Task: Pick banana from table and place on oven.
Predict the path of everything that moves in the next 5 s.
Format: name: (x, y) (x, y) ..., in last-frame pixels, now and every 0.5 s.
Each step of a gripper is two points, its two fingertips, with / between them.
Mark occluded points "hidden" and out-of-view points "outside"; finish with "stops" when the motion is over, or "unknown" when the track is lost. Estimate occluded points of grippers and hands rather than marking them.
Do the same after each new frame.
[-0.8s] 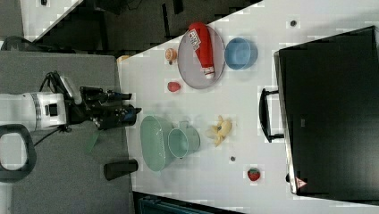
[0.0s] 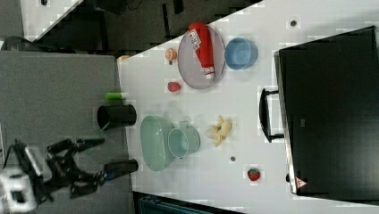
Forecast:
yellow plush peeled banana: (222, 130) (222, 130) (222, 130) (222, 130) (208, 129) (185, 126) (163, 124) (141, 125) (202, 135) (306, 146) (307, 141)
black two-finger gripper: (105, 140)/(113, 175) (167, 124)/(180, 148) (200, 117)/(215, 135) (209, 118)/(224, 134) (200, 117)/(214, 131) (180, 116)/(192, 126) (160, 114)/(171, 121) (139, 116)/(150, 123) (203, 126)/(214, 134) (307, 137)/(318, 146) (254, 126)/(268, 141)

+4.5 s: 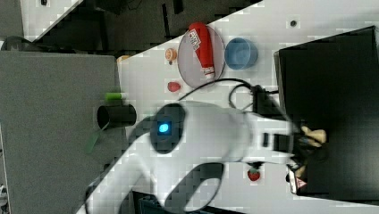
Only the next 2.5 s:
yellow plush peeled banana: (306, 147) (307, 141) (309, 135) (310, 129) stops
black two-finger gripper: (309, 137)/(320, 147) (257, 126)/(270, 141) (204, 115)/(221, 135) (151, 104)/(171, 130) (122, 115)/(139, 141) (99, 125)/(114, 151)

